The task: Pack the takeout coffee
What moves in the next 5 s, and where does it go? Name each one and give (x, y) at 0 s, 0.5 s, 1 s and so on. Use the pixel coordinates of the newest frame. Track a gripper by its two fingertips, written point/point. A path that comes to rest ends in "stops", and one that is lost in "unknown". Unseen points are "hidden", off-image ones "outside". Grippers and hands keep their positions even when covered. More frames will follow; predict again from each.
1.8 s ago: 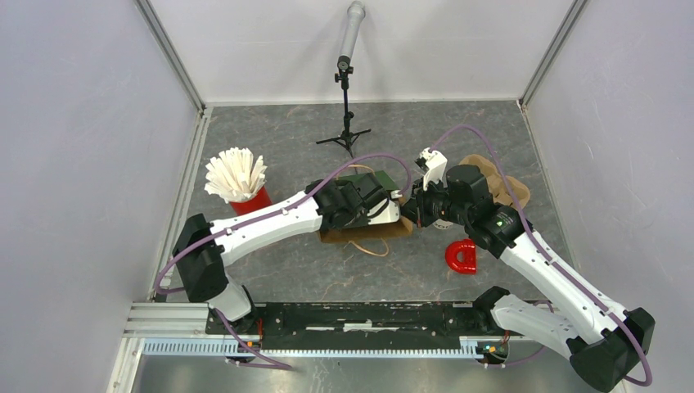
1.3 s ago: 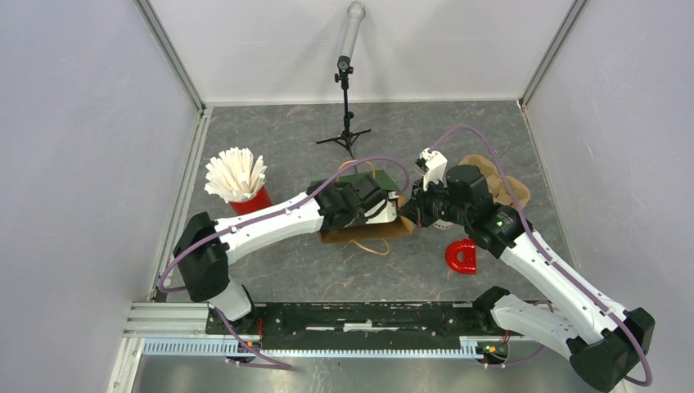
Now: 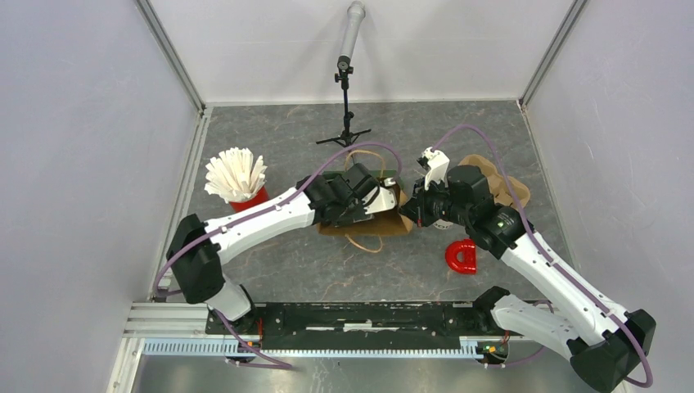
robot's left gripper: (337, 196)/(341, 213) (335, 200)/(339, 213) (345, 199)/(347, 206) (347, 199)/(349, 204) (345, 198)/(348, 208) (339, 200)/(346, 216) (335, 204)/(346, 223) (332, 204)/(348, 225) (317, 185)/(346, 204) (290, 188)/(318, 193) (301, 197)/(316, 198)

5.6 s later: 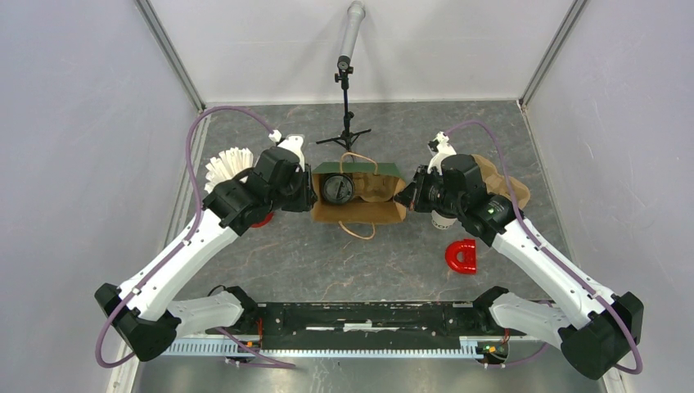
coffee cup with black lid: (337, 189) (337, 190) (337, 191) (337, 193) (336, 197) (335, 200) (333, 202) (333, 203) (334, 203) stops
coffee cup with black lid: (447, 208) (447, 208) (447, 208) (447, 208) (447, 208) (447, 208) (447, 208) (447, 208) (448, 201) (440, 179) (410, 162)
robot's left gripper: (308, 197)/(315, 197) (314, 198)/(314, 198) (318, 199)/(318, 199) (318, 201)/(318, 201) (322, 207)/(322, 207) (319, 209)/(319, 209) (318, 211)/(318, 211) (318, 215)/(318, 215) stops
robot's right gripper: (396, 197)/(396, 197) (395, 197)/(397, 197) (401, 186)/(422, 187) (422, 160)/(456, 161) (441, 189)/(474, 187) (438, 202)/(469, 193) (439, 205)/(467, 195) (436, 206)/(463, 195) (439, 203)/(462, 193) (441, 175)/(468, 163) (408, 161)/(432, 136)

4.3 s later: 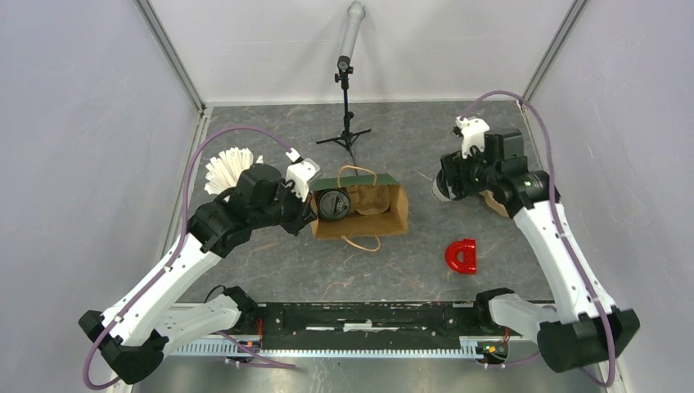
green paper bag: (359, 206) (361, 206) (364, 204) (365, 204) (365, 204) (365, 206) (365, 208) (364, 209) (364, 211) (366, 214) (368, 217)
coffee cup with black lid: (450, 185) (420, 167) (392, 155) (381, 154) (368, 194) (371, 197) (374, 204) (374, 207) (374, 209) (374, 213) hidden
robot's left gripper: (317, 216)/(317, 216) (319, 217)/(319, 217) (322, 212)/(322, 212) (323, 211)/(323, 211) (322, 210)/(322, 210) (324, 214)/(324, 214) (326, 218)/(326, 218) (325, 221)/(325, 221) (325, 222)/(325, 222) (327, 227)/(327, 227) (328, 231)/(328, 231)
robot's right gripper: (443, 184)/(469, 174) (414, 160)/(438, 138) (403, 169)/(423, 139) (397, 169)/(414, 137) (383, 208)/(393, 175) (379, 213)/(385, 179) (375, 228)/(374, 196) (373, 232)/(370, 201) (382, 228)/(377, 199) (386, 232)/(377, 205) (388, 234)/(379, 209)

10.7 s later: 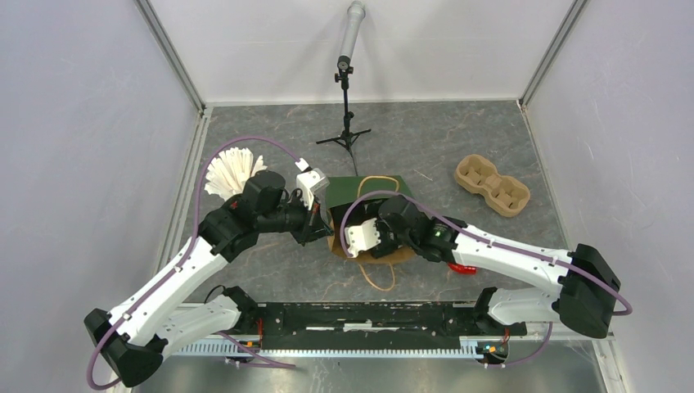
green paper bag: (373, 218) (373, 215) (373, 214) (373, 214) (373, 214) (374, 212) (374, 211) (375, 208) (370, 197) (365, 191) (364, 189)
robot's left gripper: (333, 231)/(333, 231) (334, 231)/(334, 231) (334, 231)/(334, 231) (334, 231)/(334, 231) (334, 232)/(334, 232) (334, 231)/(334, 231) (335, 230)/(335, 230) (336, 224)/(336, 224) (342, 214)/(342, 214) (335, 203)/(335, 203) (327, 190)/(328, 190)
robot's right gripper: (387, 228)/(382, 199) (384, 225)/(379, 197) (382, 226)/(379, 208) (382, 220)/(381, 210) (384, 214)/(383, 207) (385, 211)/(385, 205) (388, 216)/(387, 208) (378, 204)/(379, 191) (381, 183)/(385, 168) (387, 165)/(401, 144) (399, 158)/(422, 134)

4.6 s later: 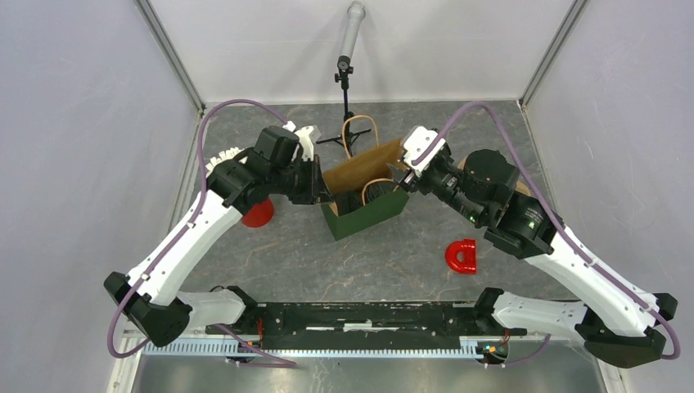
robot's left gripper: (332, 199)/(332, 199) (323, 183)/(327, 183) (285, 146)/(315, 147) (251, 159)/(278, 157) (253, 167)/(268, 165) (255, 177)/(266, 175) (258, 184)/(265, 183) (259, 181)/(259, 181) (250, 174)/(250, 174) (242, 162)/(242, 162) (233, 155)/(233, 155)
robot's right gripper: (389, 161)/(408, 138) (398, 158)/(424, 133) (388, 165)/(421, 141) (391, 179)/(422, 153) (397, 180)/(429, 152) (393, 181)/(423, 153) (394, 181)/(425, 152) (396, 181)/(427, 153) (392, 183)/(422, 154) (390, 183)/(419, 153) (383, 180)/(412, 151)

